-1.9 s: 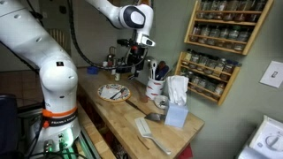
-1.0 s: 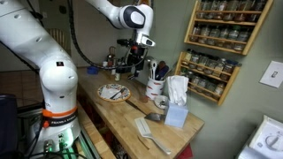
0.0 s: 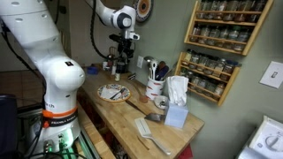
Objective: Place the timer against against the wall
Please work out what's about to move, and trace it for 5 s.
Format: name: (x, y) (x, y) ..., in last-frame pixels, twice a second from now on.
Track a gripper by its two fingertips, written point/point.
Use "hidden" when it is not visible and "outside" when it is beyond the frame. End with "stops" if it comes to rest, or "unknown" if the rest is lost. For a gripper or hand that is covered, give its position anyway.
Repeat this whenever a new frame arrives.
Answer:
gripper: (128, 62)/(121, 58) (130, 64)/(123, 60) (129, 64)/(121, 60) (130, 67)/(124, 62) (133, 71)/(126, 66) (133, 71)/(127, 66) (135, 74)/(129, 69) (137, 75)/(131, 70) (137, 76)/(131, 71) (135, 76)/(131, 73) (134, 75)/(132, 74)

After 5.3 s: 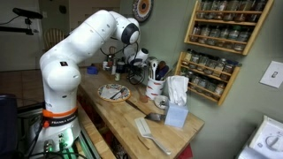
small black digital timer: (131, 76) (133, 78) (135, 78) stops
gripper: (134, 75)/(133, 74) (138, 76)/(136, 76) (139, 76)/(137, 76) (141, 77)/(137, 75) (142, 79)/(134, 75) (140, 80)/(134, 76) (144, 82)/(137, 78) (144, 84)/(138, 80) (142, 83)/(136, 80) (141, 79)/(133, 79) (143, 77)/(135, 79)

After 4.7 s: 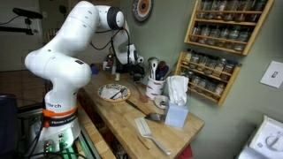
gripper: (143, 78)/(135, 79) (141, 78)/(133, 79) (142, 78)/(134, 79) (142, 80)/(135, 80) (140, 80)/(137, 80) (138, 80)/(136, 79) (140, 80)/(133, 78) (140, 79)/(132, 77) (133, 77)/(125, 75) stops

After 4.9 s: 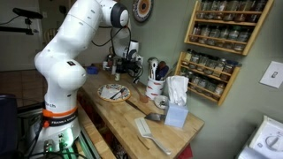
gripper: (134, 75)/(126, 73) (135, 77)/(127, 74) (137, 78)/(130, 75) (140, 79)/(132, 76) (141, 79)/(133, 78) (142, 78)/(134, 79) (143, 79)/(134, 80) (142, 81)/(134, 81) (142, 81)/(135, 82) (141, 81)/(136, 82) (139, 80)/(134, 80)

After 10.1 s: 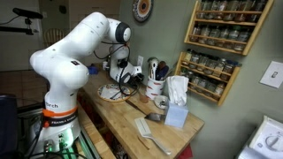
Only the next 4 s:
gripper: (142, 80)/(138, 78) (142, 81)/(137, 79) (143, 82)/(136, 78) (143, 82)/(137, 79) (142, 81)/(135, 78) (139, 78)/(131, 75) (141, 79)/(134, 75) (139, 85)/(133, 82) (122, 75)/(116, 73)

